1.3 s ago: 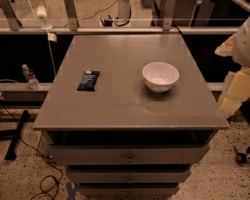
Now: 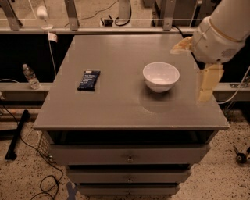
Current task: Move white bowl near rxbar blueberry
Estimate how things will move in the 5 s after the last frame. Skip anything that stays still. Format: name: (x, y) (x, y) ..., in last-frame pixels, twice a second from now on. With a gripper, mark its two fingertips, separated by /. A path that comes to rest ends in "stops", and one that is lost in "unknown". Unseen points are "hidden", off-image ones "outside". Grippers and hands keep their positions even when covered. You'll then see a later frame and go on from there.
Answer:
white bowl: (161, 77) (161, 77) (161, 77) (161, 77) (161, 77) (161, 77) (161, 77) (161, 77) (160, 76) (155, 73) (138, 69)
robot gripper: (171, 52)/(201, 102) (169, 52)/(201, 101) (166, 52)/(202, 98) (156, 55)/(195, 96) (152, 60)/(194, 95) (154, 62)/(196, 96) (157, 64)/(197, 97) (165, 74)/(188, 96) (167, 78)/(179, 91) (163, 76)/(168, 86) (147, 71)/(152, 81)

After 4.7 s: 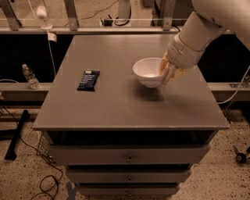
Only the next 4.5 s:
white bowl: (151, 72) (132, 70) (114, 71) (108, 70) stops
robot gripper: (159, 74)/(164, 84) (142, 72)/(146, 81) (124, 73)/(130, 82) (117, 71)/(123, 79) (115, 72)/(121, 80) (113, 72)/(122, 82) (105, 72)/(129, 88) (101, 59)/(142, 88) (109, 50)/(152, 80) (123, 44)/(164, 78)

